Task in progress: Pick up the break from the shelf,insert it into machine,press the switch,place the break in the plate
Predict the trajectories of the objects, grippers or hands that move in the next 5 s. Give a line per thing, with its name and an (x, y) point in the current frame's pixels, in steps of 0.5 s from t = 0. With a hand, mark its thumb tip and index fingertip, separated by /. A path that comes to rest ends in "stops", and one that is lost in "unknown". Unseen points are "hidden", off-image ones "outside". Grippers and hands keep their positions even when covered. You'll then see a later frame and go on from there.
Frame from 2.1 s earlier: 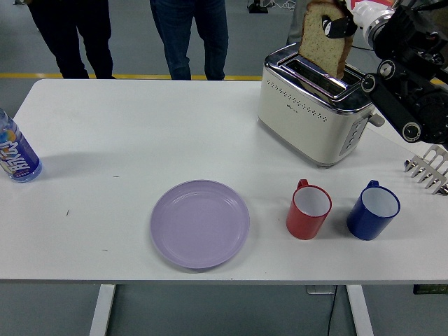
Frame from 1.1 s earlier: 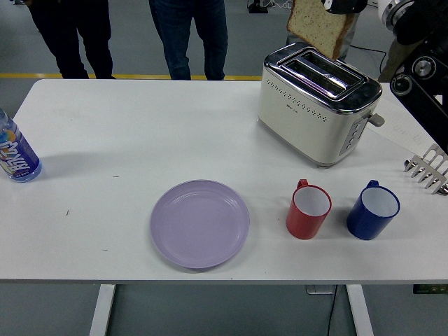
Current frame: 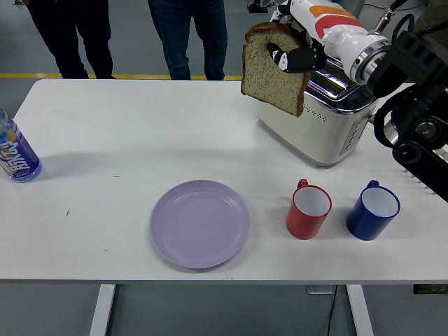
slice of bread: (276, 68) (250, 109) (233, 146) (217, 174) (203, 197) (194, 209) (184, 214) (181, 217) (185, 221) stops
purple plate: (200, 225) (200, 225) (200, 225) (200, 225) (200, 225) (200, 225) (200, 225) (199, 225) (195, 227) (193, 228) (192, 228)
white and black robot hand: (269, 45)/(273, 41) (241, 90)/(244, 85) (223, 127)/(227, 122) (207, 155)/(210, 149) (195, 176)/(197, 170) (187, 187)/(188, 181) (180, 190)/(182, 184) (180, 191)/(183, 185) (185, 197)/(188, 192) (186, 199)/(187, 193) (186, 199)/(184, 187)

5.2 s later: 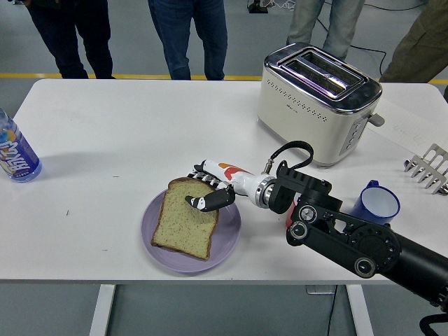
white and black robot hand: (186, 199)/(183, 185) (188, 192)/(180, 172) (188, 183)/(182, 158) (193, 151)/(188, 125) (214, 102)/(209, 77) (260, 72)/(251, 44) (311, 58)/(301, 23) (358, 47)/(350, 17) (400, 46)/(394, 18) (421, 48)/(417, 21) outside

